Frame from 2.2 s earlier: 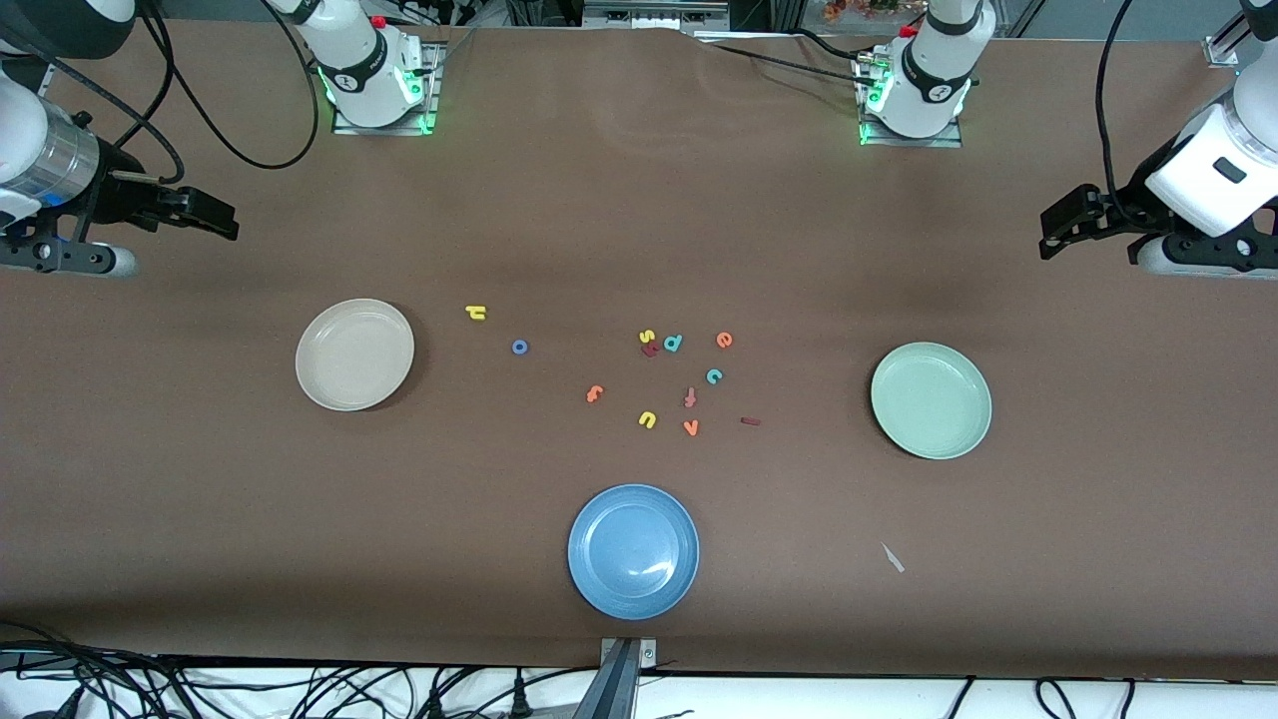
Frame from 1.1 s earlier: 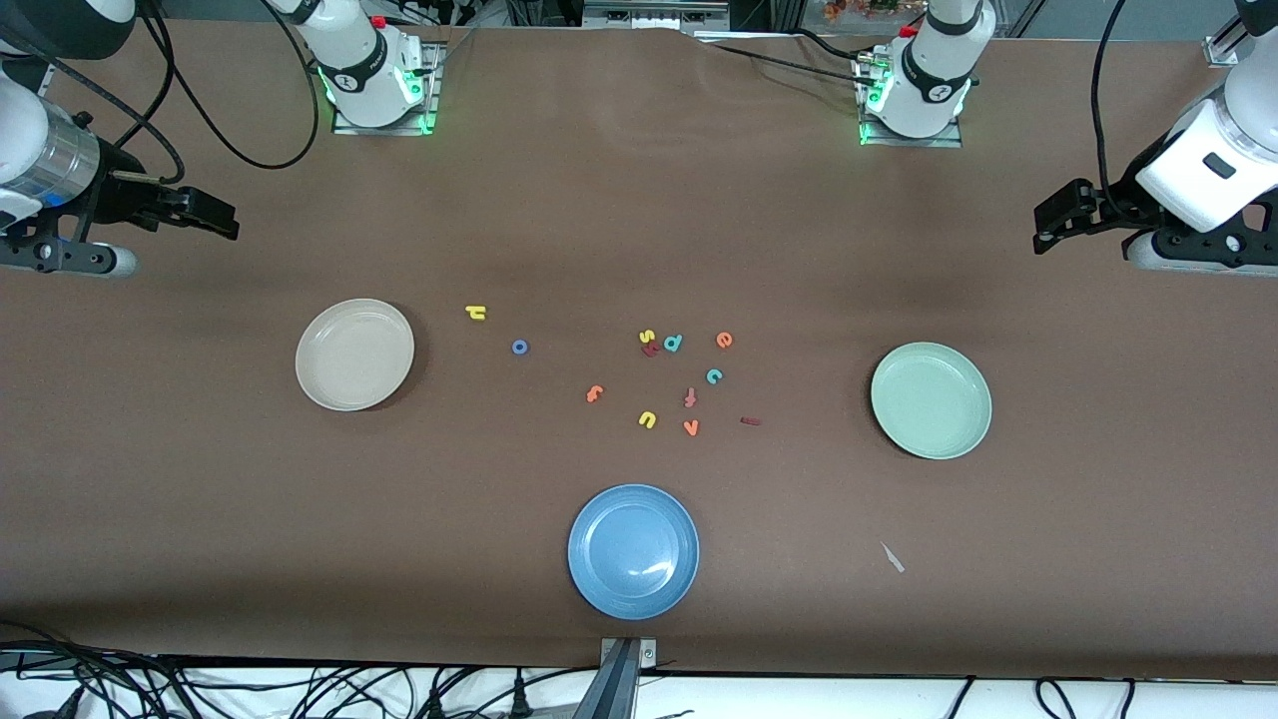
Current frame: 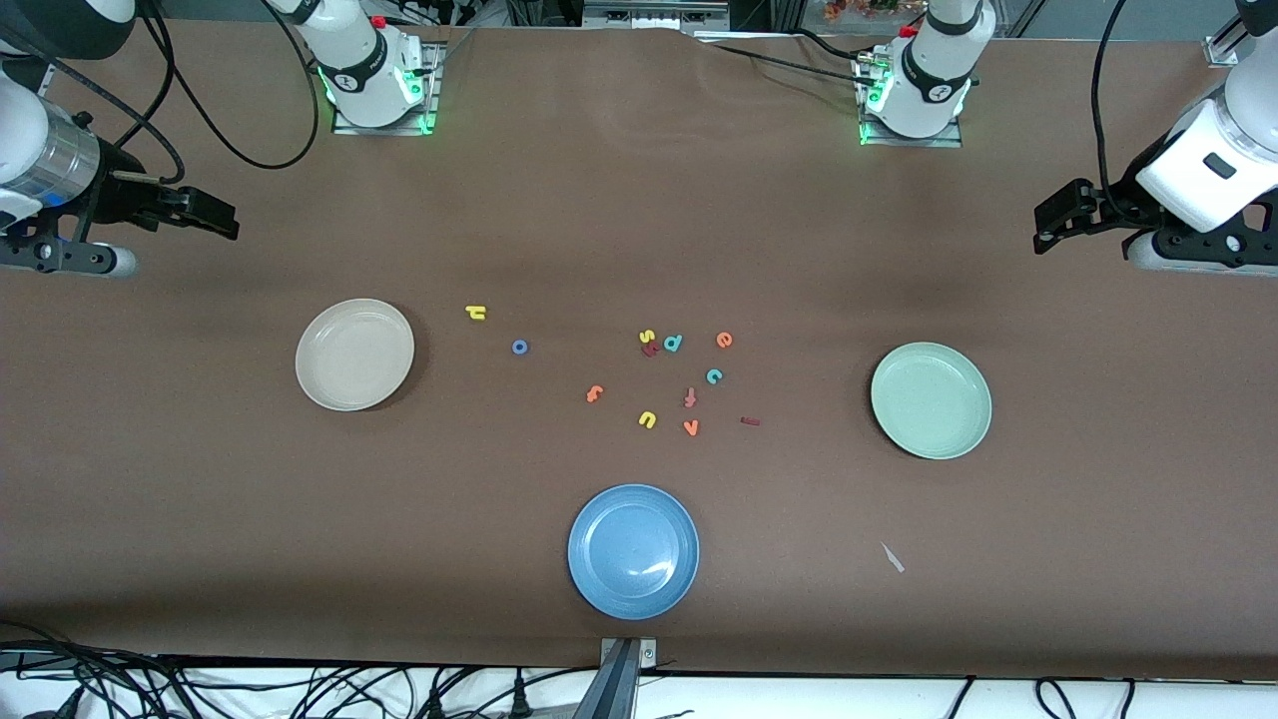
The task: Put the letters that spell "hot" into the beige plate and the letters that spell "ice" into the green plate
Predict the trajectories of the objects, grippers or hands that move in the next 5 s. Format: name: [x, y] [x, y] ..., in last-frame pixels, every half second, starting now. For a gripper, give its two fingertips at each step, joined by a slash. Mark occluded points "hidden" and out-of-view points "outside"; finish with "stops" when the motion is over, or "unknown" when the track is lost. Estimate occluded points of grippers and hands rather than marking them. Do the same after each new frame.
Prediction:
robot's right gripper: [162, 225]/[234, 233] [162, 225]/[234, 233] [162, 225]/[234, 233] [162, 225]/[234, 233] [162, 225]/[234, 233] [162, 225]/[234, 233] [162, 225]/[234, 233] [162, 225]/[234, 233] [207, 226]/[278, 233] [362, 274]/[426, 285] [435, 312]/[492, 326]

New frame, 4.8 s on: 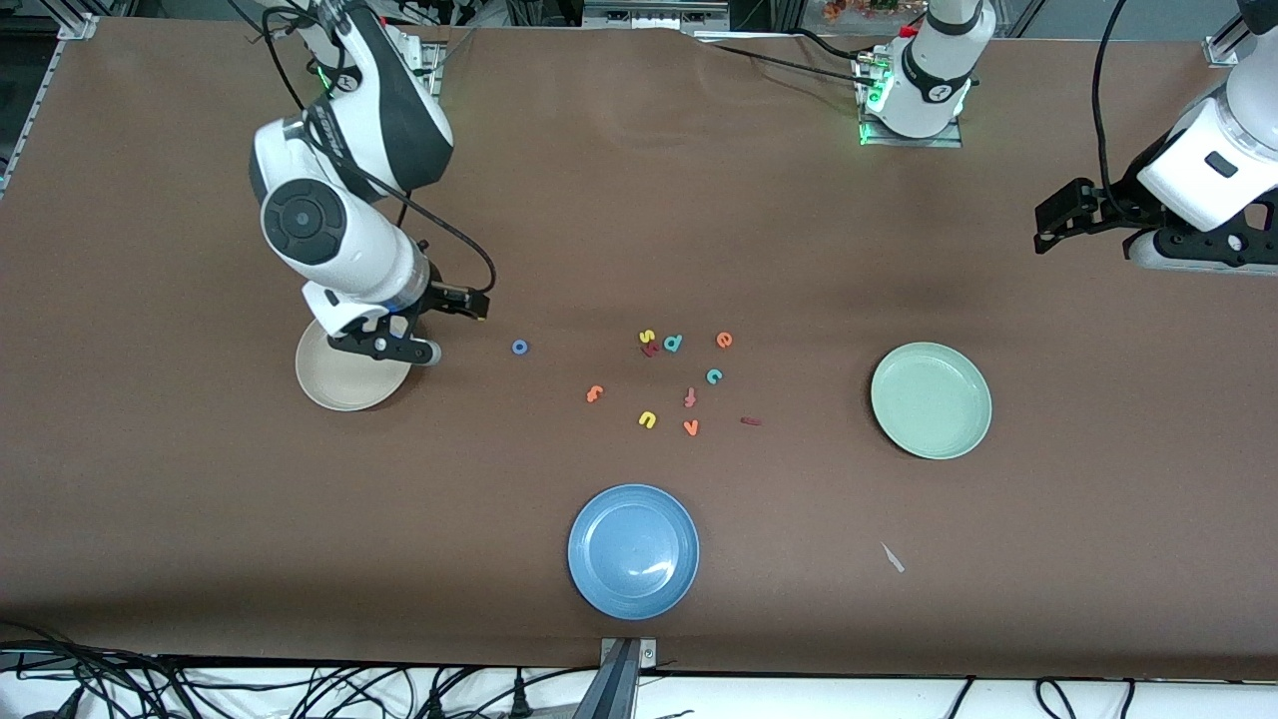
orange letter t: [593, 393] [593, 393] [593, 393] [593, 393] [593, 393] [593, 393] [589, 392] hidden hidden hidden [369, 362]
robot's left gripper: [1039, 245]/[1120, 251] [1041, 246]/[1122, 251] [1042, 245]/[1123, 250] [1027, 250]/[1106, 256] [942, 303]/[1010, 313] [823, 370]/[882, 371] [773, 384]/[828, 375] [721, 374]/[773, 371] [701, 372]/[741, 373] [702, 370]/[734, 372] [701, 374]/[728, 376]
robot's right gripper: [412, 302]/[472, 313] [506, 321]/[557, 341] [557, 349]/[603, 370] [575, 372]/[619, 394] [573, 378]/[611, 398] [584, 388]/[602, 397] [589, 389]/[597, 394] [546, 381]/[556, 385] [448, 376]/[459, 378] [343, 361]/[353, 361] [357, 348]/[398, 352]

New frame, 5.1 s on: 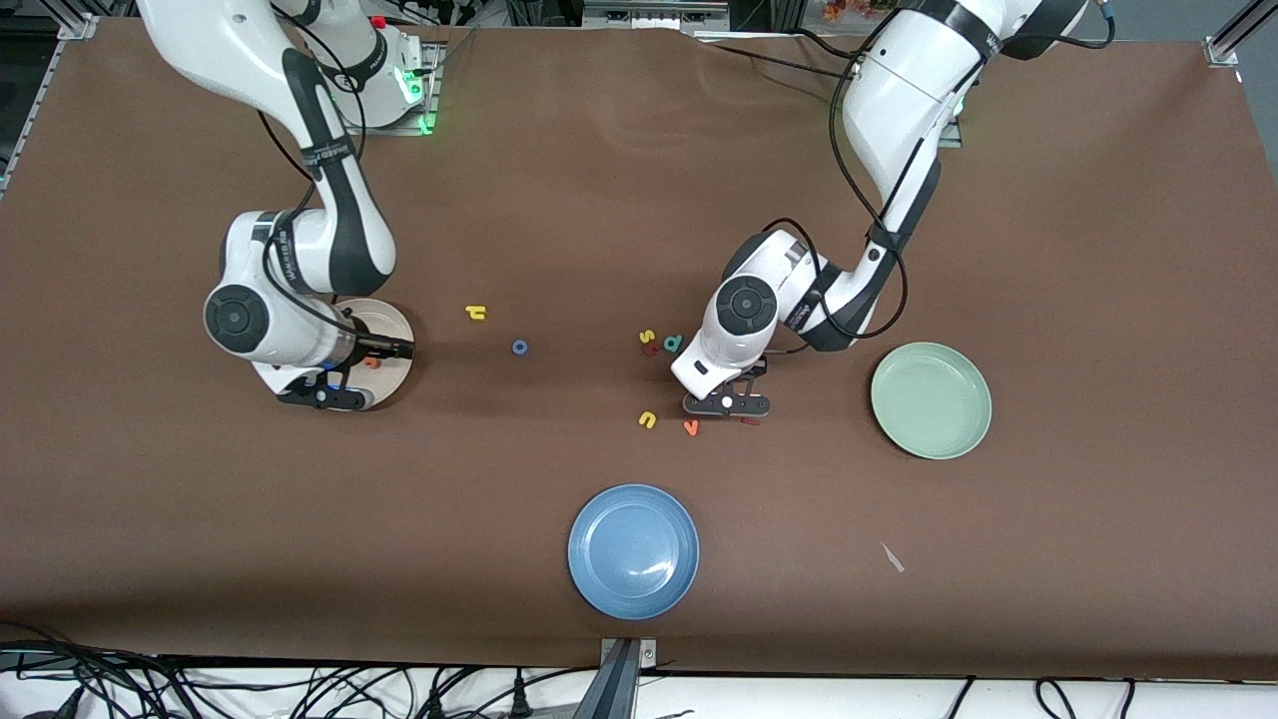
robot's left gripper: [702, 375]/[726, 376] [712, 381]/[726, 381] [785, 396]/[800, 396] [872, 386]/[887, 388] [952, 387]/[966, 391] [923, 382]/[962, 394] [844, 368]/[896, 379] [756, 344]/[809, 345] [710, 337]/[761, 338] [704, 334]/[742, 336] [701, 338]/[736, 339]
robot's right gripper: [361, 347]/[406, 353] [449, 337]/[500, 349] [482, 345]/[531, 356] [491, 346]/[540, 356] [496, 343]/[539, 352] [505, 345]/[535, 351] [508, 347]/[530, 352] [514, 349]/[530, 352] [516, 349]/[530, 352] [484, 346]/[499, 348] [362, 337]/[378, 336]

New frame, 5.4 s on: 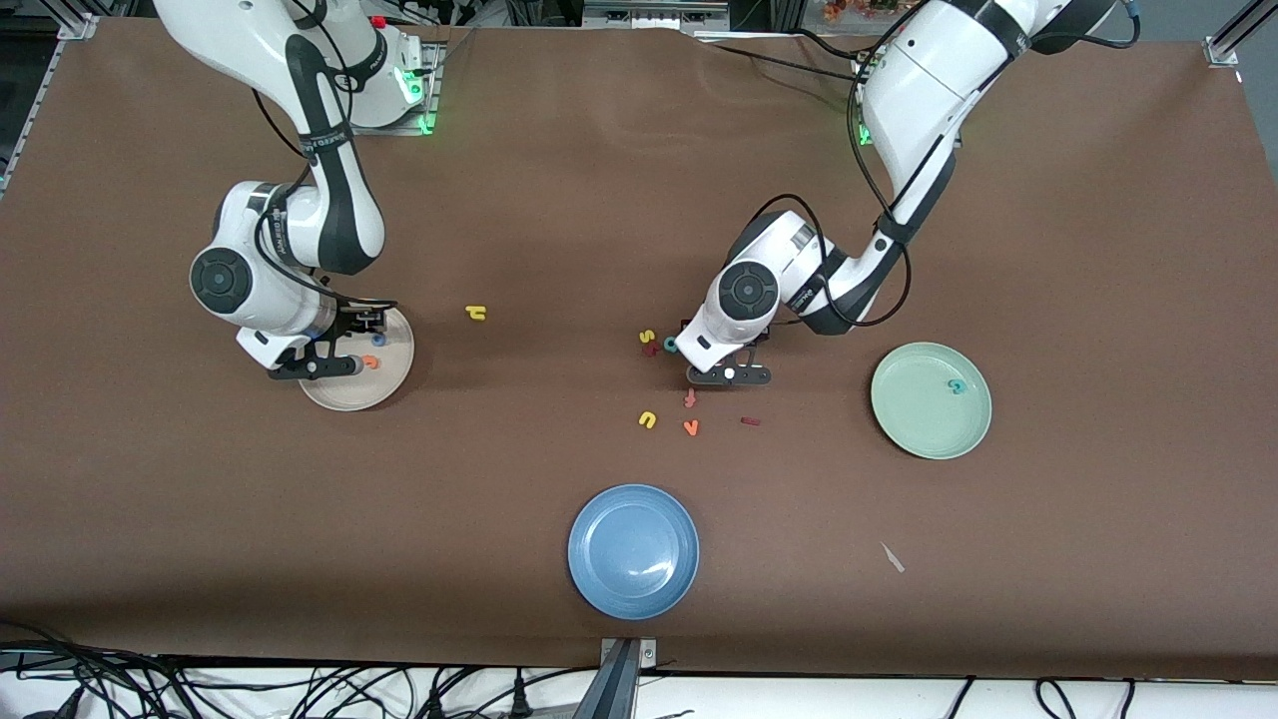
robot's left gripper: [703, 337]/[731, 338] [710, 337]/[724, 337] [751, 333]/[766, 333] [842, 364]/[857, 365] [928, 377]/[944, 380] [913, 368]/[937, 373] [895, 378]/[951, 392] [808, 367]/[860, 391] [795, 389]/[836, 426] [782, 384]/[812, 430] [764, 386]/[779, 434]
robot's right gripper: [352, 332]/[379, 330] [377, 321]/[420, 344] [440, 310]/[471, 347] [458, 309]/[484, 350] [461, 307]/[472, 355] [472, 295]/[480, 343] [476, 294]/[485, 338] [471, 299]/[479, 343] [471, 301]/[478, 341] [471, 307]/[476, 338] [472, 314]/[475, 333]

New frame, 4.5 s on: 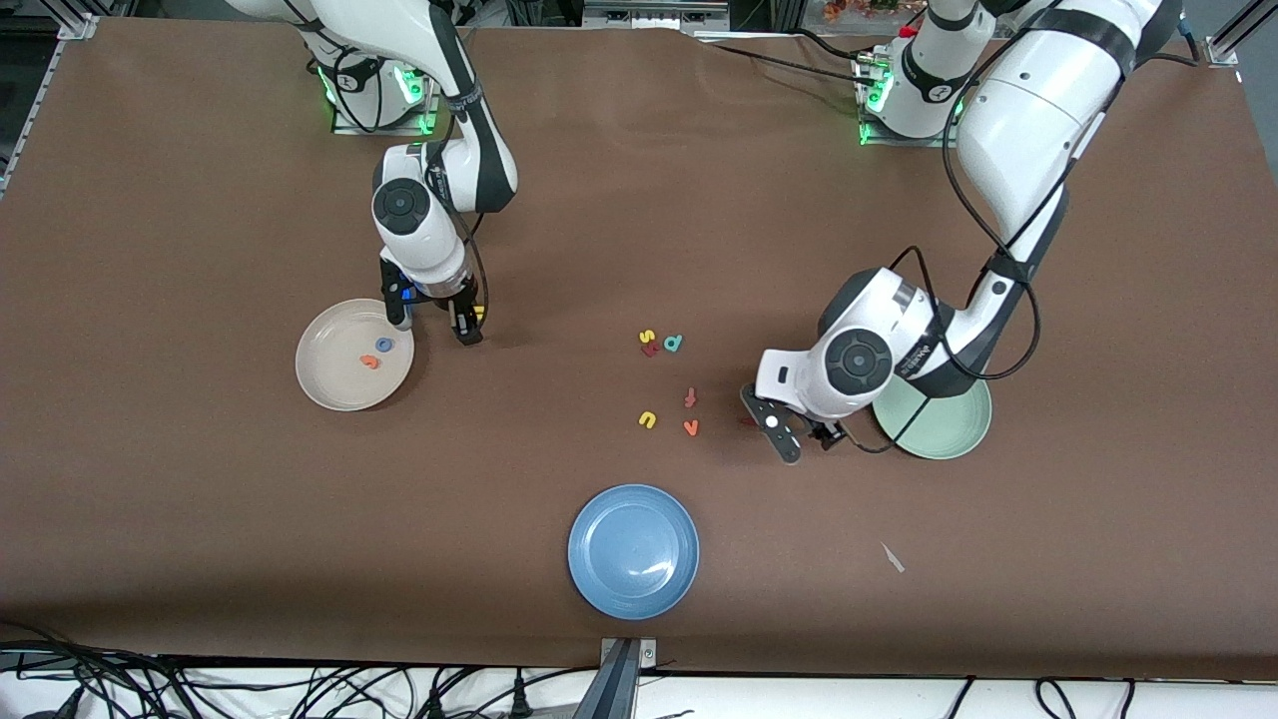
yellow letter h: [475, 312] [478, 314] [479, 316] [481, 318] [474, 318] [407, 316] hidden hidden [373, 328] stops
dark red letter i: [751, 421] hidden [751, 421] [751, 421] [751, 421] hidden hidden hidden hidden [927, 399] [927, 399]
robot's left gripper: [783, 385]/[813, 430] [764, 384]/[780, 433] [754, 397]/[763, 435] [752, 404]/[758, 438] [751, 420]/[752, 424] [782, 425]/[783, 429] [894, 405]/[896, 409] [950, 391]/[952, 395] [939, 381]/[951, 402] [946, 344]/[985, 395] [953, 282]/[1016, 320]
robot's right gripper: [471, 307]/[476, 339] [472, 313]/[475, 334] [474, 318]/[476, 330] [475, 318]/[477, 330] [467, 320]/[472, 332] [391, 321]/[402, 329] [357, 324]/[375, 332] [351, 332]/[401, 350] [353, 336]/[408, 353] [356, 341]/[410, 355] [268, 336]/[332, 340]

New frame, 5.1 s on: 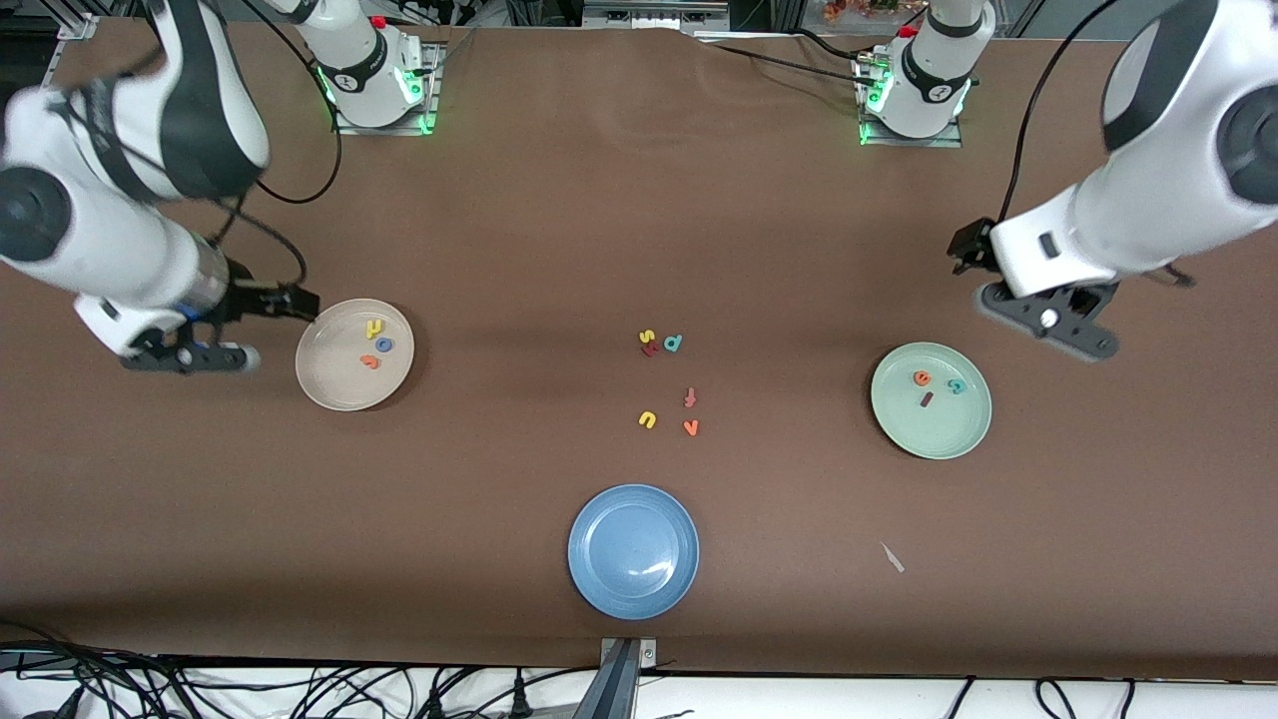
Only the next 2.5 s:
robot's left gripper: [960, 269]/[1029, 302] [1044, 262]/[1123, 277] [1048, 246]/[1126, 260] [1048, 257]/[1127, 271] stops
robot's right gripper: [244, 316]/[311, 318] [161, 234]/[239, 238] [142, 237]/[218, 241] stops

